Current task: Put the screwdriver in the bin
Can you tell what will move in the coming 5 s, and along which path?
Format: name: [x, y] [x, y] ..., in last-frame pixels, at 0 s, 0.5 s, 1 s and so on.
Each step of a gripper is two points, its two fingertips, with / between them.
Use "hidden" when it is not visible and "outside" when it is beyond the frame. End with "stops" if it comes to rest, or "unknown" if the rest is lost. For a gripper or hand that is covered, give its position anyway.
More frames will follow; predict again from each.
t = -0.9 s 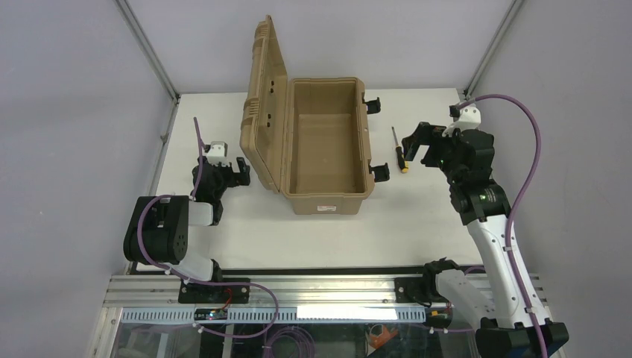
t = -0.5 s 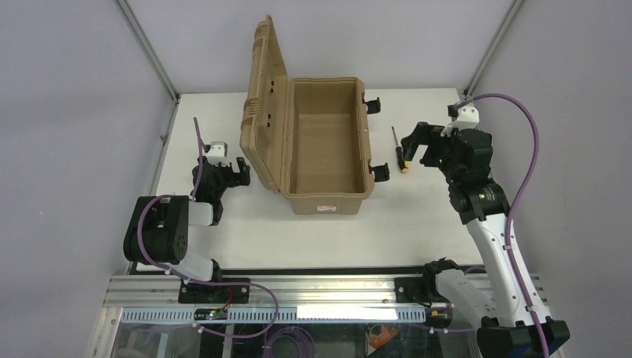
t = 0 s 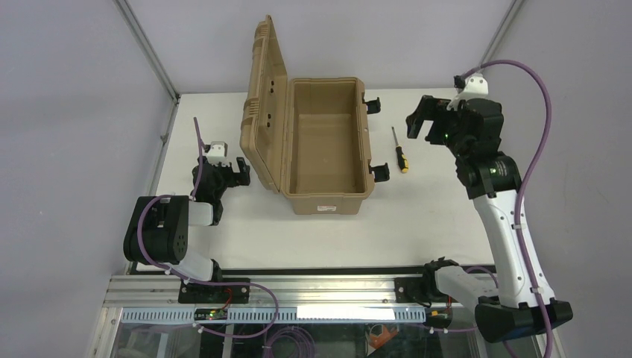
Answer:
black and yellow screwdriver: [399, 150] [399, 150] [399, 150] [399, 150] [399, 150] [399, 150] [402, 148] [407, 128] [407, 100] [394, 83] [357, 89]
right gripper: [411, 137]/[428, 140] [407, 113]/[425, 116] [397, 121]/[415, 122] [392, 144]/[418, 149] [391, 155]/[412, 160] [396, 162]/[409, 163] [400, 162]/[408, 161] [405, 142]/[413, 142] [404, 115]/[412, 116] [390, 99]/[399, 102] [354, 104]/[362, 107]

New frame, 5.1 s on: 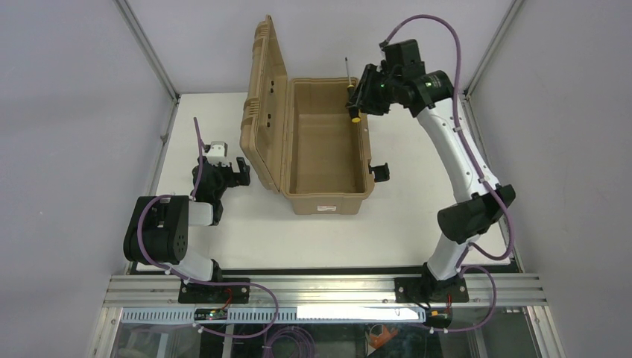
black and yellow screwdriver: [352, 91] [327, 118] [325, 133] [325, 141] [325, 146] stops
right gripper: [349, 106]/[357, 109] [324, 135]/[333, 135] [322, 150]/[330, 150] [322, 157]/[330, 157] [320, 160]/[333, 160] [313, 148]/[334, 149] [307, 122]/[327, 121] [340, 101]/[358, 102] [377, 105]/[393, 107] [397, 126]/[414, 128] [401, 139]/[418, 141]

